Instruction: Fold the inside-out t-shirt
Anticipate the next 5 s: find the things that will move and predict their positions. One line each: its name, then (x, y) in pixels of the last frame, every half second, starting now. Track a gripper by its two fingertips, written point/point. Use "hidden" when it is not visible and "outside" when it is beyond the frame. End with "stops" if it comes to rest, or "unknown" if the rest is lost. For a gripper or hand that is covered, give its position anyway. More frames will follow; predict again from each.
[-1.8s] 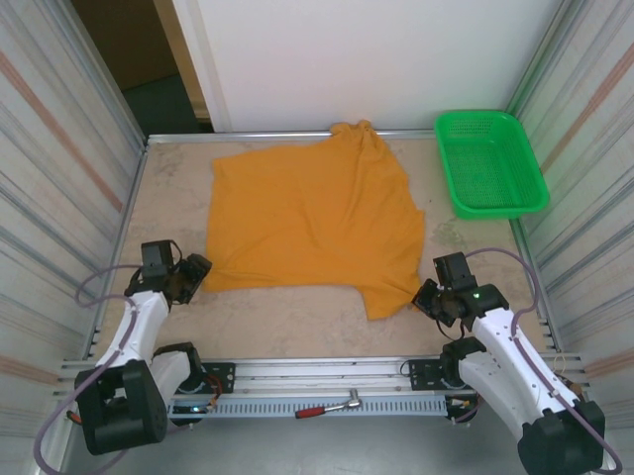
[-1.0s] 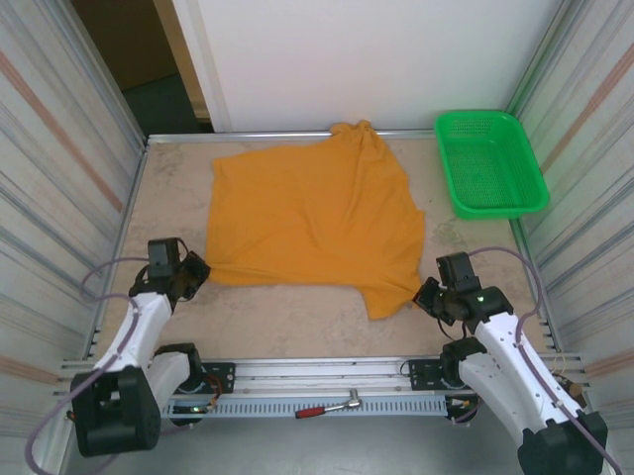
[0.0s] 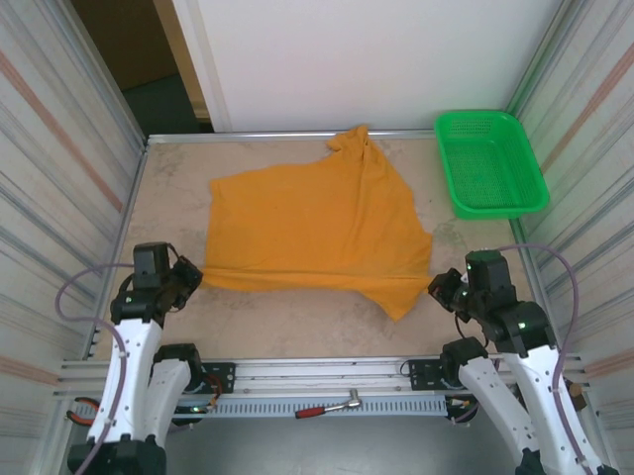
orange t-shirt: (322, 228) (321, 231) (315, 217) (313, 213) (313, 213) (316, 215) (329, 227) (330, 237) stops
robot's left gripper: (197, 274)/(197, 274) (201, 269)/(202, 268) (199, 236)/(200, 235) (190, 228)/(204, 215) (193, 263)/(210, 246) (206, 270)/(211, 265) (208, 266)/(209, 265) (192, 273)/(213, 253) (186, 255)/(208, 235) (188, 254)/(209, 234) (190, 252)/(212, 232)
robot's right gripper: (432, 284)/(433, 284) (422, 283)/(423, 283) (406, 217)/(406, 217) (393, 182)/(406, 191) (407, 235)/(425, 245) (412, 248)/(412, 248) (433, 277)/(433, 277) (421, 261)/(434, 273) (379, 264)/(393, 274) (378, 269)/(389, 276) (369, 226)/(374, 230)

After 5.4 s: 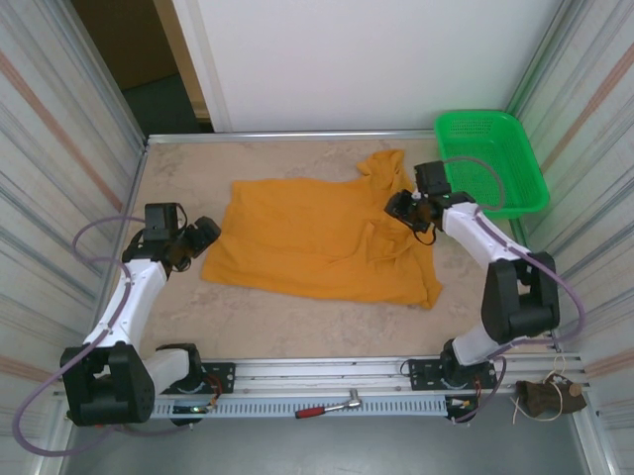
robot's left gripper: (193, 251)/(215, 231) (195, 250)/(217, 230) (195, 250)/(217, 230) (197, 250)/(218, 230) (197, 249)/(218, 228) (199, 252)/(220, 231) (201, 253)/(222, 234) (201, 253)/(223, 234) (202, 253)/(223, 234) (206, 267)/(226, 247) (218, 282)/(235, 266)
robot's right gripper: (389, 210)/(401, 218) (399, 245)/(405, 248) (389, 246)/(398, 250) (389, 241)/(397, 244) (391, 236)/(391, 237) (375, 211)/(385, 215) (413, 238)/(426, 245) (413, 276)/(418, 279) (431, 274)/(431, 274) (437, 276)/(452, 291) (434, 297)/(440, 304)

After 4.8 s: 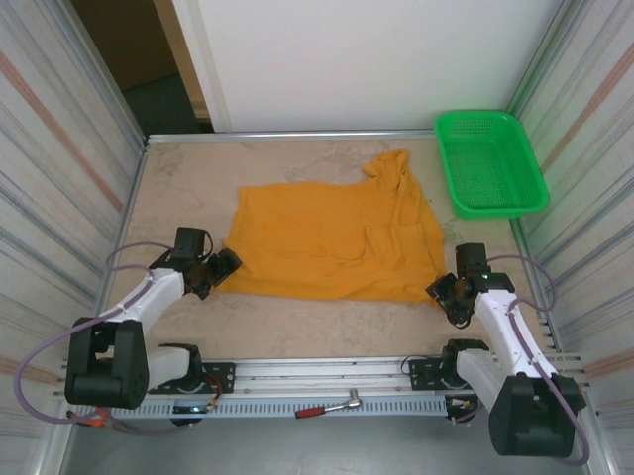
orange t-shirt: (338, 238) (339, 240) (337, 250) (336, 252) (335, 254) (334, 255) (334, 255) (334, 255) (337, 245) (336, 244) (334, 250)
robot's left gripper: (216, 283)/(236, 265) (227, 275)/(227, 274) (216, 295)/(217, 294) (194, 274)/(216, 253) (214, 203)/(241, 189) (216, 202)/(242, 188) (225, 206)/(245, 195) (240, 205)/(241, 204) (238, 193)/(239, 193) (236, 197)/(237, 197) (227, 210)/(228, 210)
robot's right gripper: (432, 294)/(445, 309) (442, 297)/(442, 297) (448, 303)/(449, 305) (448, 246)/(458, 265) (395, 155)/(410, 162) (395, 169)/(409, 175) (390, 165)/(401, 171) (392, 168)/(392, 168) (407, 143)/(407, 143) (410, 149)/(411, 149) (419, 193)/(419, 194)

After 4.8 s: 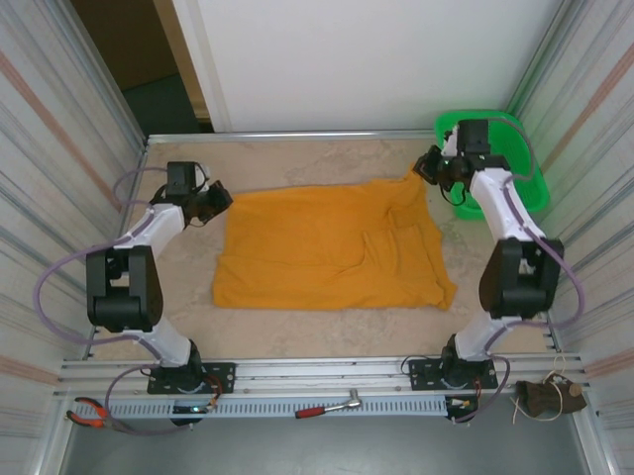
orange t-shirt: (336, 245) (332, 257) (330, 264) (330, 264) (331, 264) (331, 265) (331, 265) (331, 265) (333, 267) stops
robot's left gripper: (230, 200)/(230, 200) (225, 231)/(225, 231) (206, 247)/(225, 230) (213, 231)/(233, 216) (216, 232)/(236, 217) (217, 232)/(237, 217) (217, 232)/(237, 216) (217, 233)/(237, 218) (218, 237)/(237, 223) (235, 234)/(235, 234) (217, 223)/(235, 211)
robot's right gripper: (415, 169)/(415, 169) (421, 253)/(421, 253) (425, 263)/(438, 273) (383, 243)/(400, 248) (390, 249)/(390, 249) (375, 284)/(390, 284) (388, 252)/(396, 254) (395, 267)/(404, 270) (349, 253)/(362, 252) (368, 265)/(368, 265) (366, 255)/(382, 256)

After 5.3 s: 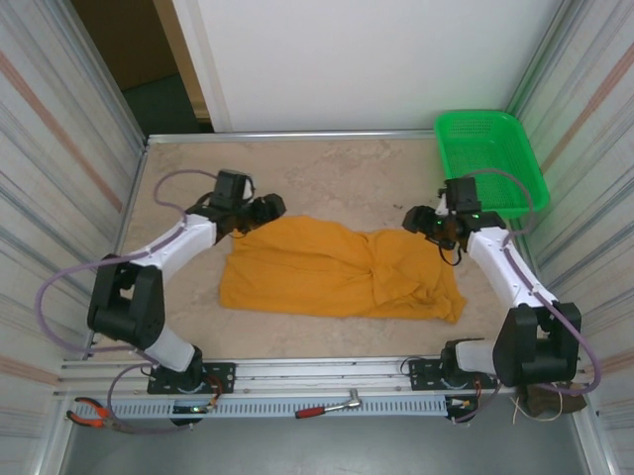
orange t-shirt: (336, 270) (331, 268) (302, 258) (302, 258) (302, 258) (302, 258) (302, 258) (302, 258) (302, 258) (301, 258) (315, 257)
robot's left gripper: (261, 218)/(281, 208) (264, 239)/(283, 228) (252, 226)/(271, 215) (308, 240)/(328, 233) (312, 239)/(332, 232) (323, 231)/(342, 225) (340, 247)/(360, 242) (340, 249)/(360, 244) (340, 249)/(360, 244) (341, 249)/(361, 244) (336, 243)/(357, 237)
robot's right gripper: (408, 223)/(429, 234) (432, 239)/(450, 257) (413, 241)/(429, 256) (385, 253)/(387, 255) (377, 275)/(378, 275) (405, 247)/(417, 258) (408, 241)/(421, 255) (390, 241)/(405, 252) (399, 246)/(415, 259) (372, 253)/(385, 262) (394, 254)/(395, 255)

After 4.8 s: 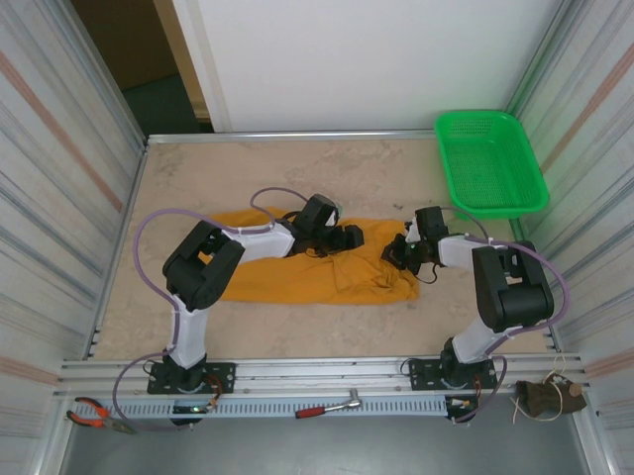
orange t-shirt: (301, 258) (336, 254) (334, 255) (333, 256) (315, 256) (292, 256) stops
robot's left gripper: (342, 248)/(362, 243) (290, 221)/(310, 212) (283, 257)/(304, 250) (267, 216)/(287, 205) (244, 214)/(260, 200) (229, 220)/(244, 203) (228, 219)/(243, 202) (290, 222)/(317, 224) (290, 245)/(291, 246) (243, 286)/(258, 282) (241, 238)/(266, 230)
robot's right gripper: (381, 258)/(382, 258) (420, 244)/(421, 245) (427, 240)/(427, 241) (394, 230)/(395, 231) (345, 221)/(345, 221) (267, 234)/(282, 235) (300, 214)/(324, 218) (343, 219)/(361, 229) stops

